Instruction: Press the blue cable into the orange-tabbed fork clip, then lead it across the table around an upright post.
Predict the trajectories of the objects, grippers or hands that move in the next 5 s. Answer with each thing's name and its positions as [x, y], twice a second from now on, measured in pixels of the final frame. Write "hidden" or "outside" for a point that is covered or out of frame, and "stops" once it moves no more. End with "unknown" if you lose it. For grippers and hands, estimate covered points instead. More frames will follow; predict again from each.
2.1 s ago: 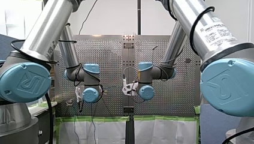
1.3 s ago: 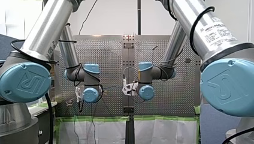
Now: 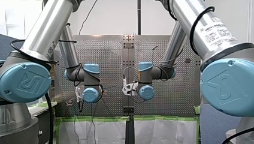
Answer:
robot's left gripper: [100, 88] [100, 88] [100, 88] [100, 88] [100, 88] [100, 88] [99, 88] [99, 91] [100, 87] [100, 82] [96, 89]
robot's right gripper: [136, 85] [136, 85] [136, 85] [136, 85] [136, 85] [136, 85] [135, 86] [136, 101] [137, 96] [134, 84] [132, 89]

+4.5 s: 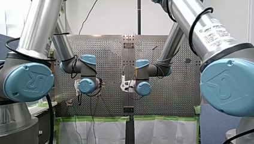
blue cable: [91, 104] [91, 107] [91, 111] [89, 113] [89, 113] [90, 112] [89, 112] stops
robot's left gripper: [100, 82] [96, 89] [98, 91] [93, 99] [93, 102] [92, 100] [91, 100] stops
robot's right gripper: [134, 84] [132, 89] [131, 97] [132, 98] [130, 95] [130, 97] [129, 96] [129, 95] [131, 95] [133, 94] [133, 94]

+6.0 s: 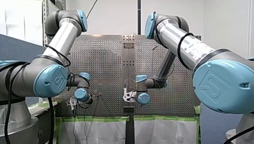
robot's left gripper: [90, 100] [88, 106] [90, 103] [93, 97] [93, 97] [93, 97] [95, 97] [96, 95] [100, 96] [102, 96] [103, 97]

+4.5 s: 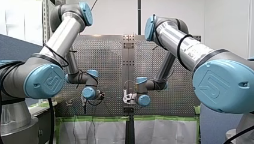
blue cable: [92, 111] [92, 111] [92, 111] [92, 112] [92, 112] [92, 112] [92, 112] [93, 111] [94, 108] [95, 104] [96, 100]
robot's left gripper: [102, 96] [103, 97] [105, 96] [106, 99] [107, 98] [106, 98] [105, 98] [107, 97] [111, 87] [113, 76] [114, 64]
robot's right gripper: [133, 96] [133, 96] [133, 96] [133, 96] [133, 96] [133, 96] [133, 96] [133, 95] [135, 87] [135, 74] [136, 58]

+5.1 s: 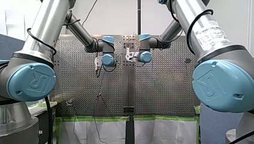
blue cable: [96, 99] [97, 97] [98, 95] [99, 94] [99, 93] [100, 92] [102, 91] [103, 90] [105, 89] [107, 88] [107, 89]
robot's left gripper: [114, 62] [114, 58] [115, 49] [118, 42] [120, 37] [122, 36] [129, 35] [135, 34] [141, 36] [144, 37] [146, 45]
robot's right gripper: [136, 56] [137, 51] [139, 46] [140, 40] [145, 35] [150, 34] [155, 32] [159, 33] [164, 33] [168, 33] [169, 35]

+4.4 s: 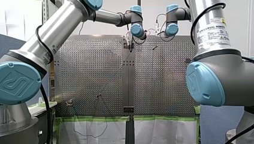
blue cable: [106, 88] [107, 89] [108, 89] [108, 90] [108, 91] [109, 89] [109, 88] [111, 86] [114, 84] [117, 83] [120, 86]
robot's left gripper: [144, 36] [146, 44] [147, 49] [146, 53] [145, 53] [144, 57] [144, 57] [144, 57] [145, 58] stops
robot's right gripper: [167, 33] [169, 34] [170, 38] [171, 47] [171, 55] [170, 57] [170, 64] [174, 72] [179, 78] [183, 88] [188, 96]

